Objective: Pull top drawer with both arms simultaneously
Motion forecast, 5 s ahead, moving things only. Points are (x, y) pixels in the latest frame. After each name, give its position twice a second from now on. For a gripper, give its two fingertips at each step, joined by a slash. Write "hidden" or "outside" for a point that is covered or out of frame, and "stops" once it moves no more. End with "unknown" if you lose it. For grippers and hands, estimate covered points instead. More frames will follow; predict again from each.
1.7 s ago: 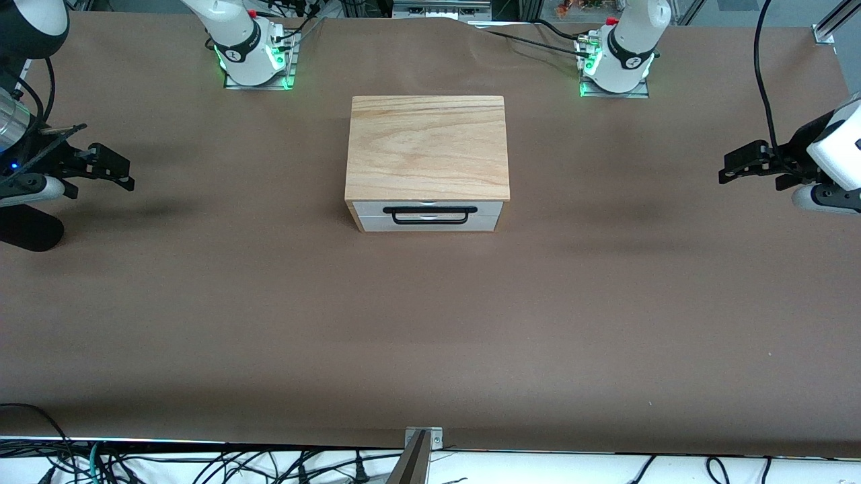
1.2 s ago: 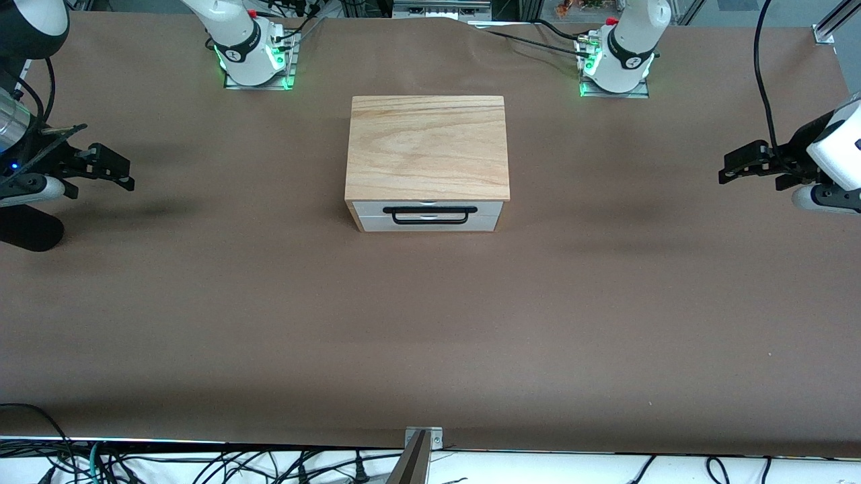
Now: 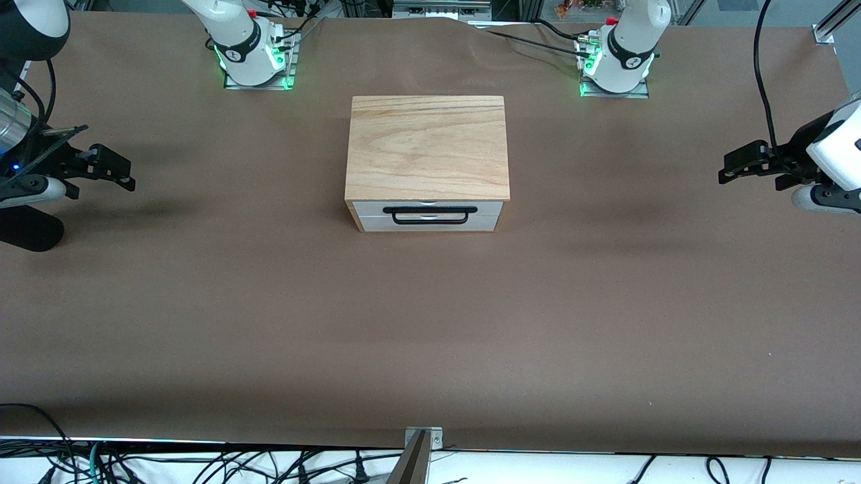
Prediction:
robot's left gripper: (721, 178)/(774, 184) (719, 177)/(771, 184) (712, 177)/(765, 184) (680, 197)/(728, 205) (597, 216)/(629, 225) (524, 240)/(542, 251) (501, 231)/(508, 243) (479, 221)/(481, 234) (464, 217)/(466, 230) (459, 219)/(460, 227) (455, 217)/(456, 222)
robot's right gripper: (80, 194)/(130, 187) (90, 183)/(139, 176) (157, 192)/(198, 179) (209, 204)/(240, 192) (268, 217)/(285, 203) (333, 230)/(339, 212) (376, 232)/(381, 215) (386, 228)/(391, 213) (391, 225)/(393, 214) (395, 222)/(397, 212) (398, 218)/(398, 214)

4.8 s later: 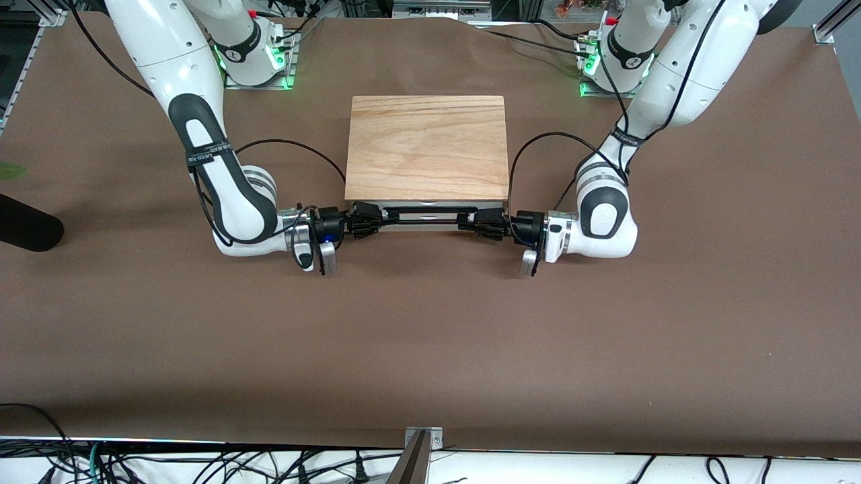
white-fronted wooden drawer with black handle: (428, 163) (428, 163) (428, 163) (428, 170) (428, 188) (429, 206) (429, 219) (429, 226) stops
robot's left gripper: (457, 218)/(458, 224) (455, 217)/(455, 220) (455, 217)/(455, 221) (455, 224)/(456, 227) (456, 244)/(457, 247) (457, 263)/(458, 265) (459, 278)/(459, 281) (458, 284)/(459, 286) (460, 287)/(460, 289) (467, 292)/(469, 297) (471, 291)/(474, 298)
robot's right gripper: (397, 218)/(398, 214) (397, 218)/(398, 215) (398, 219)/(398, 215) (398, 225)/(398, 222) (398, 245)/(398, 242) (398, 265)/(398, 262) (398, 280)/(399, 277) (398, 285)/(398, 282) (391, 292)/(393, 278) (382, 294)/(385, 276) (343, 298)/(353, 279)

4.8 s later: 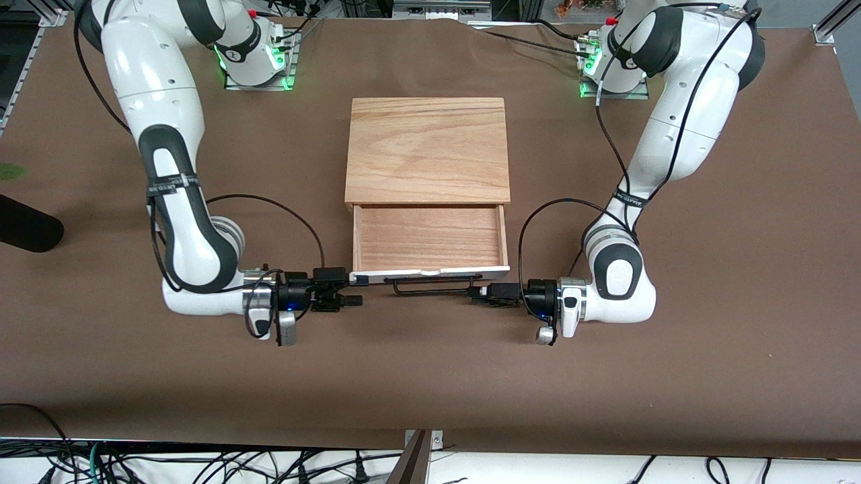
robot's left gripper: (469, 291)/(472, 298) (471, 293)/(475, 300) (475, 296)/(478, 302) (483, 297)/(491, 303) (501, 300)/(514, 309) (537, 303)/(557, 317) (599, 313)/(628, 331) (673, 314)/(713, 335) (751, 287)/(806, 310) (752, 211)/(812, 220) (718, 189)/(772, 196)
robot's right gripper: (361, 299)/(367, 280) (294, 289)/(311, 269) (213, 266)/(245, 244) (129, 214)/(173, 191) (77, 178)/(127, 170) (63, 184)/(117, 177) (48, 190)/(103, 186) (70, 191)/(119, 191) (71, 192)/(121, 192) (68, 193)/(119, 192) (75, 198)/(124, 198)

